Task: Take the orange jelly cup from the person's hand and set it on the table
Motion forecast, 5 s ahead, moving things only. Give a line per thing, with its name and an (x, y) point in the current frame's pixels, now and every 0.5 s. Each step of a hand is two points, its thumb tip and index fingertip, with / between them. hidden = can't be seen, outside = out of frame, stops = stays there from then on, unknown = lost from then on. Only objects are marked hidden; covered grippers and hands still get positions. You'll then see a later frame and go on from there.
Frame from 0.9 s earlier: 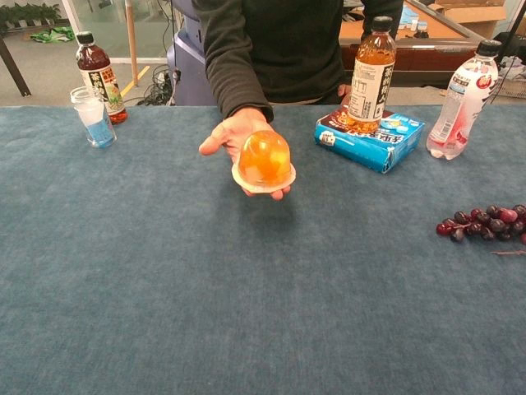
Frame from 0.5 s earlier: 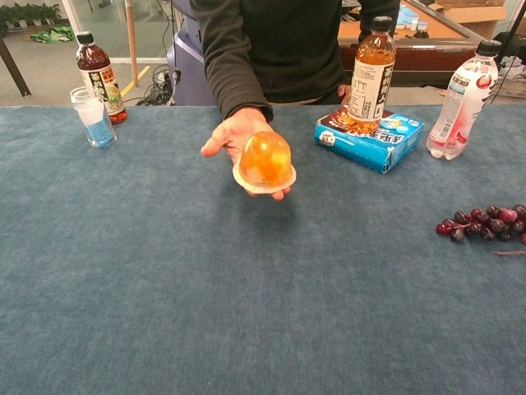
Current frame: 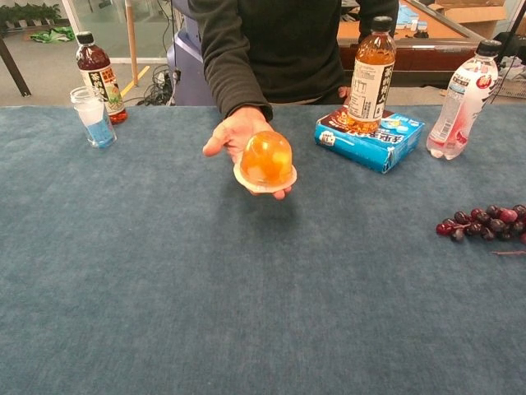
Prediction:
orange jelly cup: (265, 162) (265, 161) (265, 161) (266, 160) (266, 161) (266, 166) (267, 159) (271, 150) (311, 132) (364, 154) (369, 188)
human hand (left): (206, 153)/(254, 193) (206, 154)/(254, 193) (206, 154)/(254, 193) (206, 154)/(255, 193) (207, 155)/(255, 193) (205, 155)/(254, 193) (204, 151)/(252, 187) (205, 151)/(255, 182) (206, 162)/(248, 188) (214, 166)/(240, 185) (216, 168)/(239, 185)
robot hand (right): outside (440, 142)/(392, 45) (352, 150)/(313, 81) (288, 160)/(258, 111) (273, 173)/(246, 129) (259, 175)/(242, 149) (254, 166)/(241, 144) (258, 155)/(246, 133) (299, 137)/(285, 116) (354, 159)/(341, 139) (363, 182)/(356, 169)

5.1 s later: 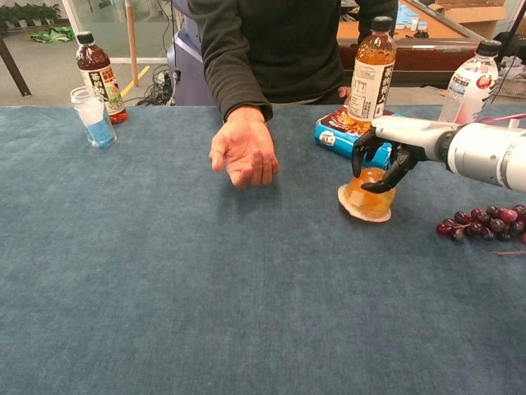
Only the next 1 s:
human hand (left): (216, 169)/(239, 185) (205, 158)/(238, 174) (201, 154)/(237, 168)
robot hand (right): (362, 187)/(357, 175) (389, 149)/(362, 116) outside

